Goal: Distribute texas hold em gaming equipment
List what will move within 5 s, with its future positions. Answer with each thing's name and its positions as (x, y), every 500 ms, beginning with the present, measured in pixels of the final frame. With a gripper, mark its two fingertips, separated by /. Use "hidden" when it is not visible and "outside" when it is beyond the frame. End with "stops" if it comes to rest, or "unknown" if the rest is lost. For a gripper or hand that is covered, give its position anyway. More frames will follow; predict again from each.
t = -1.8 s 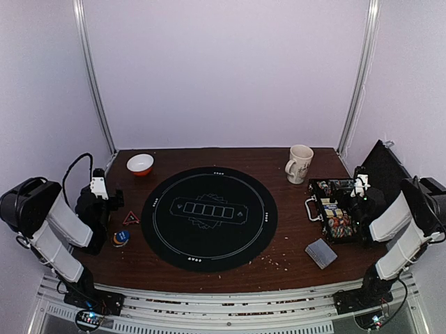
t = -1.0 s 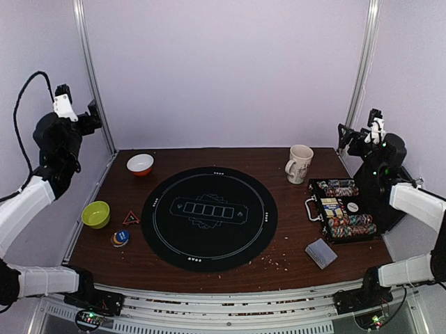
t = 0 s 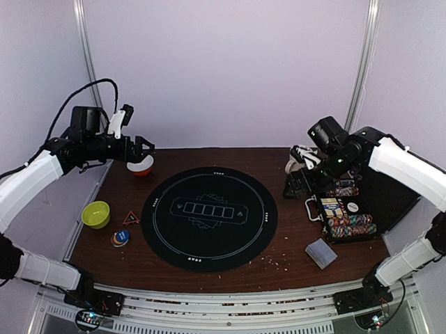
left gripper: (155, 148)/(153, 145) (158, 147)/(157, 145) (159, 147)/(157, 145) (160, 146)/(158, 144) (160, 146)/(158, 144) (158, 145)/(156, 142) (157, 144)/(155, 141) (151, 164)/(149, 161) (133, 202)/(141, 195) (113, 242)/(133, 233) (113, 245)/(130, 237)
right gripper: (284, 197)/(296, 197) (312, 250)/(330, 242) (309, 254)/(333, 246) (309, 259)/(335, 250) (310, 262)/(333, 255) (308, 263)/(332, 255) (300, 239)/(328, 232) (301, 209)/(325, 203) (300, 207)/(323, 202) (298, 210)/(321, 205) (298, 210)/(320, 205)

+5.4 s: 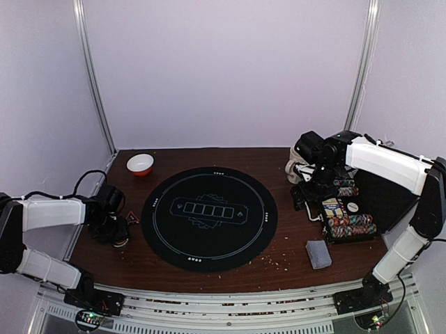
orange big blind button: (121, 239) hidden hidden hidden hidden hidden hidden (202, 247) stops
clear dealer button: (120, 241) (147, 241) (182, 240) (194, 242) (204, 248) stops
left gripper: (115, 243)/(128, 237) (142, 243)/(155, 238) (176, 242)/(190, 239) (188, 244)/(202, 241) (198, 250)/(212, 246) (192, 249)/(206, 246) (181, 249)/(193, 247) (171, 249)/(182, 247) (173, 249)/(182, 247) (177, 249)/(187, 247) (179, 249)/(189, 247)
right gripper: (297, 209)/(319, 205) (289, 209)/(310, 205) (279, 212)/(298, 207) (276, 215)/(294, 210) (275, 215)/(293, 210) (265, 218)/(281, 213) (245, 223)/(258, 219) (226, 230)/(237, 227) (211, 241)/(226, 240) (208, 241)/(223, 240) (211, 241)/(222, 239)

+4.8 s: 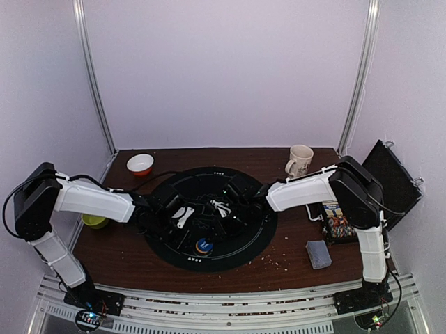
blue small blind button: (205, 244) (209, 243) (213, 242) (213, 242) (213, 242) (215, 246) stops
orange big blind button: (203, 246) (207, 245) (211, 244) stops
left gripper: (178, 249)/(189, 247) (179, 249)/(190, 247) (179, 247)/(191, 244) (183, 242)/(194, 240) (190, 238)/(203, 236) (191, 235)/(202, 236) (185, 234)/(196, 236) (193, 254)/(203, 250) (205, 253)/(212, 246) stops

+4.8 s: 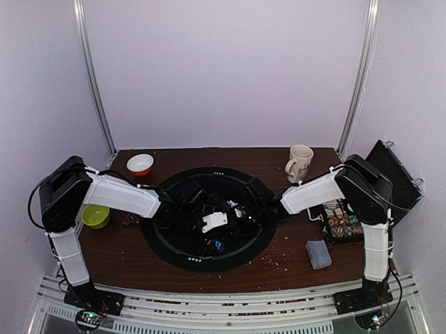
blue small blind button: (217, 246) (216, 244) (213, 236) (210, 224) (208, 219) (210, 216) (211, 215) (208, 216) (209, 214) (208, 214) (203, 216)
orange big blind button: (215, 246) (213, 244) (211, 236) (207, 224) (204, 219) (206, 218) (206, 218) (203, 219) (204, 217) (203, 216) (199, 218)
left gripper: (208, 252)/(214, 245) (205, 250)/(212, 243) (202, 244)/(208, 236) (197, 234)/(202, 224) (194, 231)/(199, 219) (196, 226)/(197, 210) (198, 224)/(196, 210) (197, 226)/(195, 217) (193, 221)/(194, 215) (192, 220)/(194, 211) (192, 221)/(193, 211)
right gripper: (217, 238)/(222, 241) (217, 237)/(221, 240) (215, 231)/(218, 234) (212, 220)/(214, 224) (209, 216)/(211, 219) (210, 214)/(212, 218) (210, 214)/(212, 218) (208, 215)/(210, 219) (208, 213)/(210, 217) (207, 213)/(209, 216) (203, 215)/(205, 218)

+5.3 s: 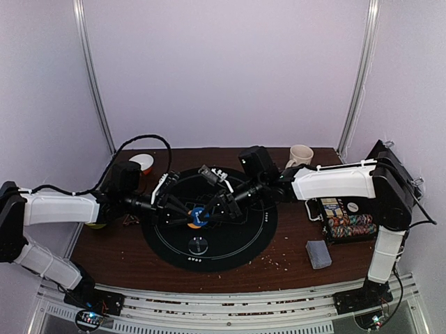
blue small blind button: (199, 216) (200, 216) (199, 215) (200, 217) (204, 220) (209, 223) (209, 223) (210, 224) (212, 225) (208, 216) (199, 202)
orange big blind button: (196, 219) (195, 219) (195, 218) (196, 220) (201, 223) (206, 225) (206, 225) (206, 225) (206, 225) (193, 198) (171, 160)
left gripper: (192, 221)/(191, 214) (191, 223)/(190, 213) (191, 222)/(190, 216) (193, 223)/(192, 219) (198, 225)/(197, 222) (203, 227)/(202, 223) (203, 227)/(202, 224) (203, 227)/(202, 224) (203, 227)/(202, 224) (190, 202)/(189, 199) (169, 166)/(168, 163)
right gripper: (199, 216)/(201, 219) (200, 215)/(202, 219) (199, 214)/(202, 217) (201, 216)/(203, 219) (205, 219)/(207, 222) (210, 221)/(211, 224) (210, 222)/(211, 225) (211, 222)/(213, 225) (214, 223)/(215, 226) (210, 214)/(211, 217) (199, 201)/(201, 204)

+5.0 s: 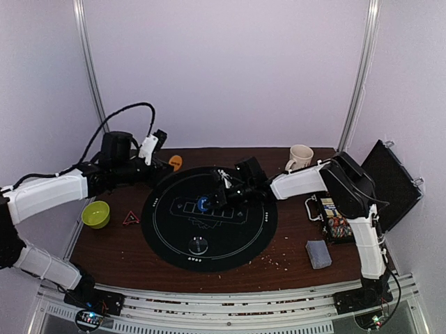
blue small blind button: (203, 204) (163, 197) (153, 205) (153, 208) (150, 212) stops
orange big blind button: (175, 163) (147, 144) (144, 145) (141, 144) (141, 144) (140, 143) (143, 132) (153, 144) (158, 154) (191, 138) (212, 174)
left gripper: (173, 169)/(171, 166) (146, 150)/(144, 147) (143, 152)/(141, 149) (141, 150)/(139, 147) (140, 151)/(138, 148) (139, 149)/(137, 147) (143, 138)/(140, 135) (150, 152)/(149, 148) (154, 163)/(151, 151) (163, 168)/(155, 160) (161, 176)/(156, 171)
right gripper: (204, 202)/(206, 206) (164, 196)/(165, 199) (154, 205)/(155, 207) (154, 206)/(155, 209) (152, 210)/(153, 213) (151, 211)/(155, 214) (159, 185)/(166, 191) (169, 144)/(167, 157) (161, 151)/(162, 156) (192, 136)/(193, 138) (213, 173)/(214, 175)

